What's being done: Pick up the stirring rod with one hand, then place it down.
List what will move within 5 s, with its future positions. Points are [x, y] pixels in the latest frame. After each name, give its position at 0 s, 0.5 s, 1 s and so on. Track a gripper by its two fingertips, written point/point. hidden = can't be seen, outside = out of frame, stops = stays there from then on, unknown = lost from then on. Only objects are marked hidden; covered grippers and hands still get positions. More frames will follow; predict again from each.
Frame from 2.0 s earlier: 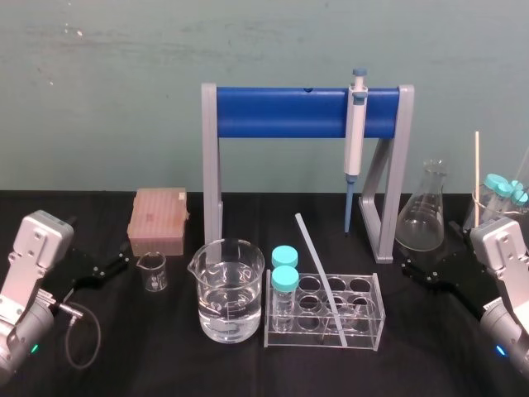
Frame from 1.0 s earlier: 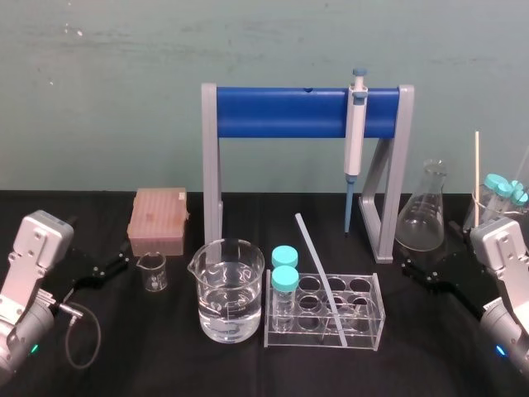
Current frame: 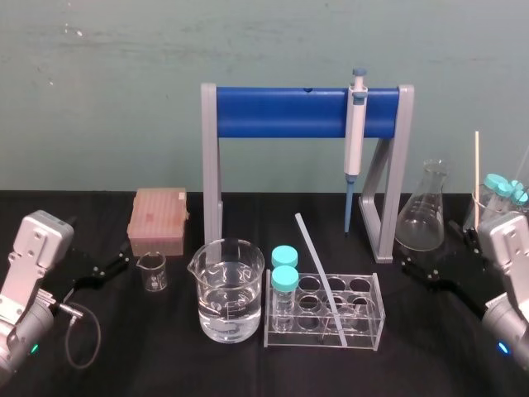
white stirring rod: [322, 280] [322, 280] [322, 280] [322, 280] [322, 280] [322, 280] [323, 280] [324, 254] [348, 215] [388, 169] [395, 176]
robot's right gripper: [401, 246]/[445, 224] [345, 233]/[385, 212] [294, 246]/[330, 221] [277, 245]/[312, 221] [277, 244]/[311, 221] [284, 238]/[303, 225] [295, 234]/[298, 232] [302, 204]/[305, 202] [336, 159]/[340, 156] [379, 119]/[384, 117] [387, 126]/[392, 124]

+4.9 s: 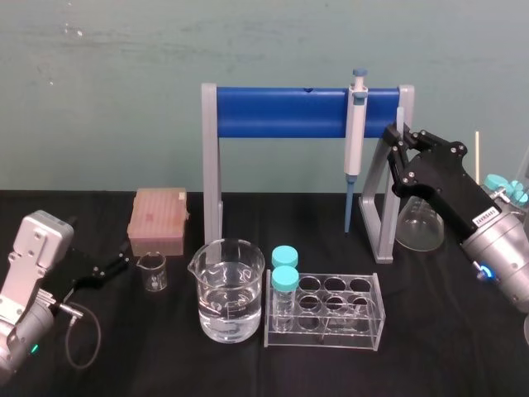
white stirring rod: [395, 175] [396, 178] [394, 177] [393, 177] [392, 179] [391, 180] [383, 193] [370, 215] [357, 233] [342, 242] [332, 261]
robot's right gripper: [386, 126]/[391, 123] [387, 129]/[392, 127] [386, 129]/[390, 126] [385, 128]/[390, 126] [384, 130]/[388, 128] [383, 131]/[387, 129] [380, 131]/[384, 129] [361, 147]/[365, 145] [344, 187]/[347, 184] [327, 195]/[330, 192] [315, 217]/[317, 215]

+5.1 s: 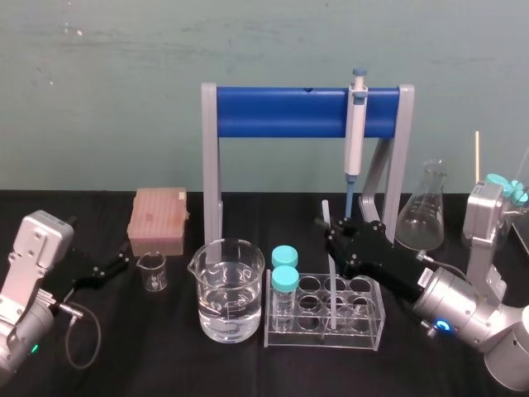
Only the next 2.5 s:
white stirring rod: [331, 265] [328, 274] [326, 278] [323, 280] stops
robot's right gripper: [313, 221]/[316, 218] [308, 230]/[311, 228] [307, 234]/[310, 231] [300, 236]/[312, 224] [293, 241]/[319, 216] [393, 214]/[439, 200]

